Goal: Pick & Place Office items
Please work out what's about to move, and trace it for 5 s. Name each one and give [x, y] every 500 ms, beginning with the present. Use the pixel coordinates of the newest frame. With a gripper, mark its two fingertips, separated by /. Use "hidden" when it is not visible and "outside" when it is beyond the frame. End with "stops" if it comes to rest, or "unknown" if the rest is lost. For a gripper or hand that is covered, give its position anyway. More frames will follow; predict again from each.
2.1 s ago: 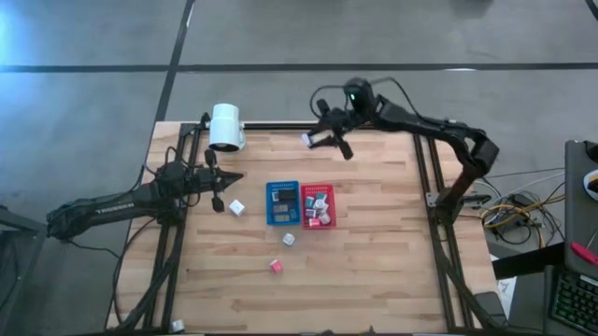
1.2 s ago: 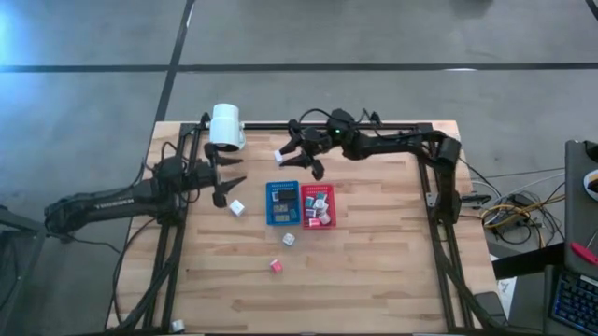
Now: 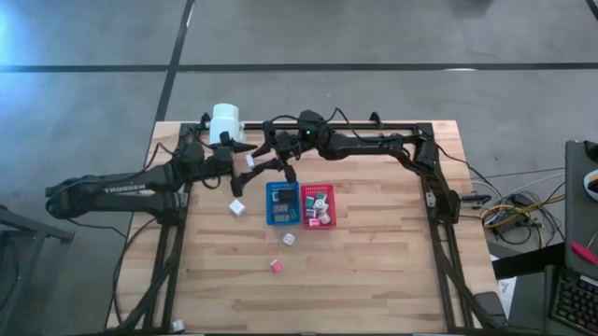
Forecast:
small flat white box: [249, 161] [250, 159] [247, 159] [230, 165] [223, 170] [221, 173] [222, 176] [229, 178] [255, 173] [281, 168] [284, 191]
robot's left gripper: [258, 147]/[264, 170] [261, 158]/[263, 167] [259, 158]/[260, 168] [239, 162]/[240, 172] [234, 168]/[234, 179] [234, 172]/[235, 182] [233, 174]/[234, 184] [234, 175]/[235, 184] [239, 146]/[241, 157] [282, 170]/[282, 178] [283, 193]/[283, 201]
robot's right gripper: [253, 165]/[250, 158] [253, 165]/[250, 158] [261, 157]/[255, 145] [302, 145]/[300, 135] [365, 158]/[365, 156] [380, 171]/[380, 171] stops

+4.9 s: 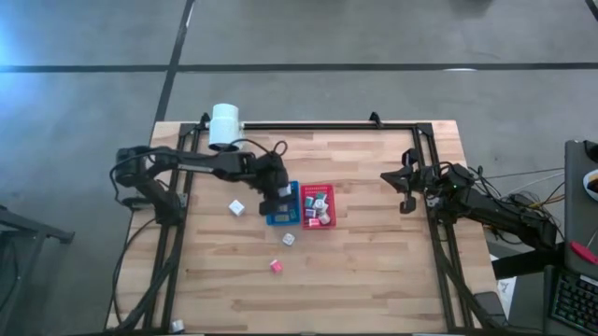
robot's left gripper: [283, 191]/[283, 199] [283, 195]/[283, 203] [283, 192]/[283, 206] [273, 175]/[272, 189] [245, 177]/[245, 177] [241, 186]/[241, 186] [240, 191]/[240, 192] stops
robot's right gripper: [381, 175]/[381, 175] [381, 175]/[381, 175] [381, 175]/[381, 175] [380, 175]/[380, 175] [380, 175]/[380, 175] [379, 176]/[379, 176] [375, 172]/[375, 172] [372, 173]/[372, 173] [362, 174]/[362, 173] [323, 206]/[321, 199] [303, 241]/[292, 229]

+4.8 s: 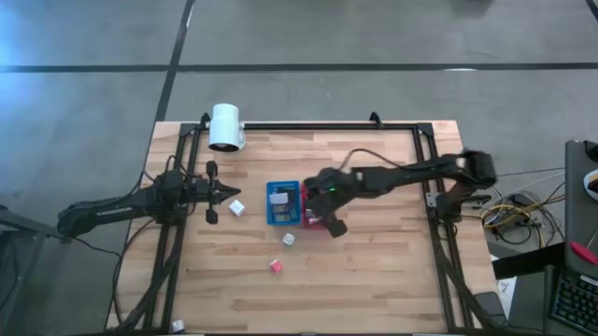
white and blue stamp: [289, 239] hidden hidden hidden hidden [311, 218] [333, 193] [333, 183] [319, 191] [315, 196] [316, 197]
robot's right gripper: [309, 226]/[302, 213] [295, 249]/[283, 238] [294, 246]/[283, 237] [293, 245]/[286, 240] [296, 250]/[289, 244] [314, 218]/[310, 209] [337, 195]/[337, 187] [330, 189]/[331, 181] [312, 198]/[313, 190] [314, 203]/[313, 195] [313, 204]/[313, 194]

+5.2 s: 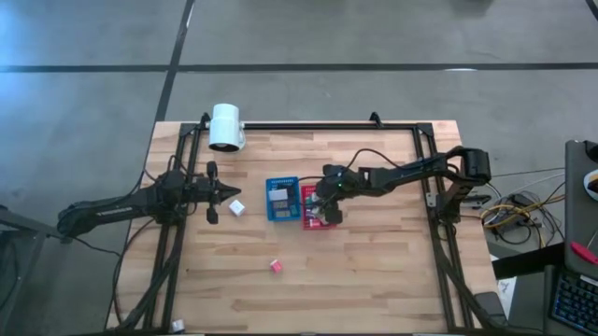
robot's left gripper: [241, 191]/[241, 191] [241, 191]/[241, 192] [241, 191]/[241, 191] [241, 191]/[241, 192] [241, 191]/[241, 192] [241, 191]/[241, 191] [241, 192]/[241, 192] [240, 176]/[240, 176] [240, 185]/[238, 191] [241, 196]/[231, 210] [241, 199]/[231, 212]
robot's right gripper: [313, 204]/[312, 193] [322, 196]/[322, 182] [365, 185]/[365, 183] [385, 185]/[385, 185] [383, 189]/[383, 189] stops

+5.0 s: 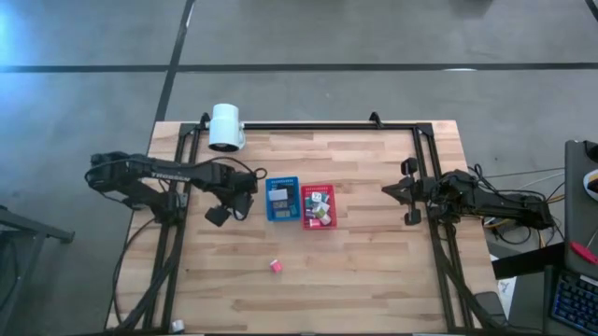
white cube stamp: [237, 207] hidden hidden hidden [252, 197] [241, 189] [236, 187] [238, 189] [237, 186] [245, 177] [273, 177]
robot's left gripper: [241, 199]/[231, 212] [242, 202]/[231, 215] [239, 206]/[233, 214] [252, 202]/[247, 212] [261, 198]/[257, 210] [246, 186]/[245, 198] [242, 182]/[243, 193] [244, 185]/[244, 196] [242, 182]/[242, 193] [250, 175]/[250, 186] [279, 175]/[276, 187]
robot's right gripper: [382, 190]/[382, 190] [382, 190]/[382, 190] [382, 190]/[382, 190] [382, 190]/[382, 190] [382, 189]/[382, 189] [382, 189]/[382, 189] [380, 191]/[380, 191] [372, 192]/[372, 192] [367, 188]/[367, 185] [341, 182]/[344, 166] [319, 183]/[321, 167]

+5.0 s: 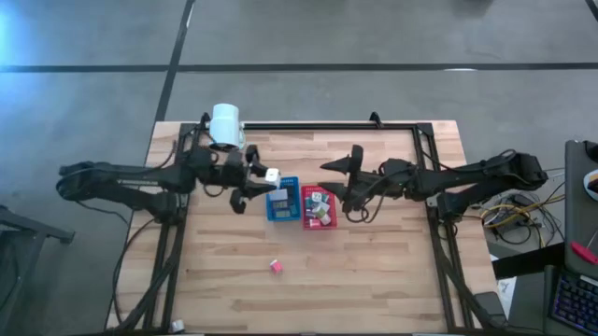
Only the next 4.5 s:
white cube stamp: [273, 177] [303, 180] [307, 181] [309, 182] [312, 183] [319, 182] [348, 186] [375, 189] [391, 189] [384, 196]
robot's left gripper: [279, 175]/[276, 187] [309, 179]/[306, 190] [317, 183]/[314, 194] [316, 183]/[313, 194] [316, 185]/[312, 195] [306, 183]/[298, 205] [265, 179]/[262, 195] [245, 188]/[245, 189] stops
robot's right gripper: [319, 183]/[321, 167] [315, 189]/[318, 177] [310, 189]/[312, 177] [309, 188]/[311, 177] [309, 186]/[310, 178] [317, 184]/[318, 174] [348, 196]/[348, 182] [375, 200]/[373, 186] [391, 198]/[390, 184] [388, 203]/[386, 190]

